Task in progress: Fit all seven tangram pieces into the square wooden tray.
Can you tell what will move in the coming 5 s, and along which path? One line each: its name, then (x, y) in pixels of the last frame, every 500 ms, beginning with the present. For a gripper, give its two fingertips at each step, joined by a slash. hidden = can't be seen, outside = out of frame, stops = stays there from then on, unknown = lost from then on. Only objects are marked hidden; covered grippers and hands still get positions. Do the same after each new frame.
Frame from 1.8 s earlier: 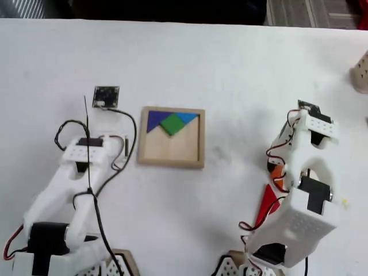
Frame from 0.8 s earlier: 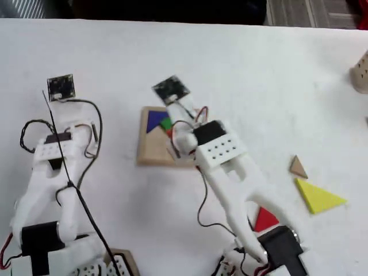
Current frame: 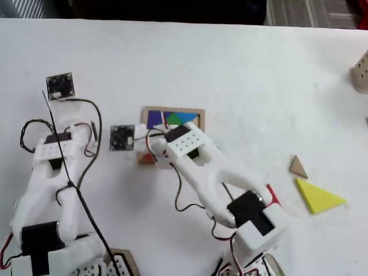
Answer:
orange parallelogram piece: (158, 154) (159, 151) (160, 150) (160, 150) (160, 150) (160, 150) (160, 150) (160, 150) (160, 150) (161, 148) (161, 142)
purple triangle piece: (156, 119) (156, 119) (156, 119) (156, 119) (156, 119) (156, 119) (156, 119) (156, 119) (156, 119) (157, 118) (162, 113)
left gripper: (82, 141)/(90, 140) (82, 141)/(90, 140) (102, 141)/(110, 141) (145, 154)/(152, 157) (170, 160)/(177, 164) (169, 155)/(177, 159) (157, 150)/(165, 153) (146, 149)/(154, 151) (139, 148)/(147, 150) (135, 146)/(143, 147) (140, 152)/(148, 154)
right gripper: (163, 161)/(161, 146) (161, 160)/(158, 141) (207, 167)/(217, 156) (249, 177)/(266, 174) (265, 182)/(283, 182) stops

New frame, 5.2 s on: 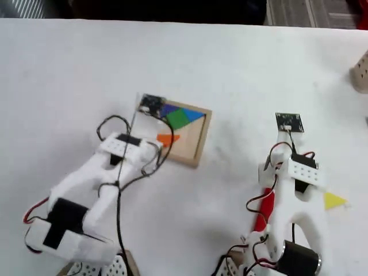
orange parallelogram piece: (162, 140) (163, 130) (165, 136) (169, 147) (172, 154) stops
square wooden tray: (174, 132) (177, 126) (179, 131) (181, 139) (183, 145) stops
purple triangle piece: (164, 110) (168, 103) (169, 108) (169, 117) (170, 124) stops
green square piece: (178, 119) (181, 114) (182, 119) (184, 126) (186, 132) (186, 133) (186, 133) (186, 133) hidden hidden hidden
blue triangle piece: (193, 115) (196, 113) (198, 117) (199, 122) (201, 127) (202, 128) (202, 128) (202, 128) (202, 128) (202, 128) hidden
left gripper: (142, 155)/(150, 157) (139, 145)/(147, 147) (156, 151)/(164, 154) (178, 161)/(185, 165) (196, 168)/(203, 172) (146, 156)/(154, 158) (87, 159)/(95, 157) (76, 160)/(84, 158) stops
right gripper: (265, 182)/(283, 182) (265, 182)/(283, 182) (265, 182)/(283, 182) (265, 182)/(283, 182) (265, 182)/(283, 182) (259, 181)/(277, 180) (216, 176)/(228, 164) (187, 176)/(187, 157) (178, 171)/(176, 152) (173, 166)/(171, 147) (172, 161)/(172, 145)

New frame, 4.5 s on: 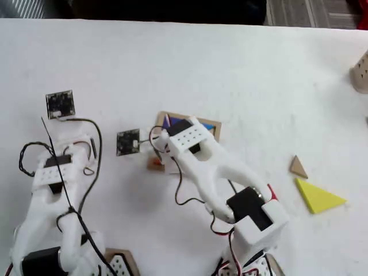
orange parallelogram piece: (173, 155) (172, 153) (177, 137) (188, 132) (188, 141) (192, 154) stops
left gripper: (76, 159)/(85, 158) (76, 159)/(85, 158) (76, 159)/(85, 158) (76, 159)/(85, 158) (76, 159)/(85, 158) (76, 159)/(85, 158) (81, 160)/(89, 159) (119, 165)/(127, 166) (175, 185)/(183, 190) (194, 168)/(202, 173) (198, 155)/(206, 159)
right gripper: (173, 166)/(171, 147) (172, 161)/(172, 145) (176, 147)/(182, 134) (183, 138)/(196, 134) (180, 139)/(196, 142) (174, 141)/(196, 142) (192, 134)/(212, 136) (232, 143)/(251, 148) (268, 164)/(286, 170) stops

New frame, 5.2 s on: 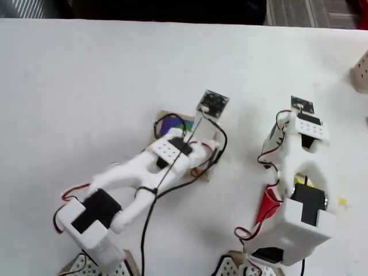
orange parallelogram piece: (194, 156) (189, 157) (177, 154) (162, 156) (159, 154) (159, 152) (159, 151) (156, 143) (155, 140) (144, 132) (142, 128)
purple triangle piece: (170, 124) (170, 124) (170, 124) (170, 124) (172, 123) (174, 121) (174, 121) (184, 121) stops
blue triangle piece: (201, 128) hidden (201, 128) (201, 129) (201, 131) (202, 131) (202, 131) (206, 143) stops
left gripper: (194, 151)/(203, 155) (185, 154)/(195, 158) (173, 150)/(182, 154) (160, 157)/(172, 161) (154, 155)/(169, 159) (152, 150)/(171, 157) (149, 147)/(174, 163) (150, 140)/(165, 150) (149, 136)/(164, 145) (139, 126)/(150, 140) (137, 122)/(148, 135)

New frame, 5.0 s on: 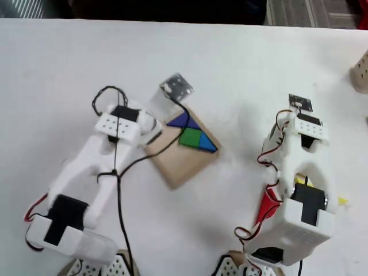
orange parallelogram piece: (142, 128) (141, 124) (139, 125) (136, 128) (138, 129) (144, 131) (152, 135) (171, 144) (167, 144) (165, 143) (164, 145)
left gripper: (137, 122)/(148, 135) (135, 117)/(155, 122) (130, 119)/(151, 122) (127, 122)/(152, 126) (130, 125)/(154, 131) (137, 128)/(156, 135) (146, 132)/(162, 141) (164, 142)/(180, 152) (160, 139)/(175, 149) (159, 137)/(173, 150) (158, 138)/(177, 154)

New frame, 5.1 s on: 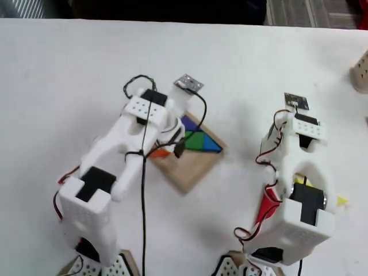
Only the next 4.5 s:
orange parallelogram piece: (163, 146) (166, 144) (169, 142) (169, 142) (168, 141) (168, 141) (168, 141) (168, 141) (167, 136) (165, 135)
left gripper: (158, 138)/(178, 155) (159, 138)/(175, 152) (160, 138)/(172, 151) (160, 138)/(171, 150) (160, 138)/(171, 149) (161, 138)/(170, 146) (161, 138)/(170, 144) (167, 150)/(175, 156) (164, 141)/(172, 146) (168, 155)/(176, 160)

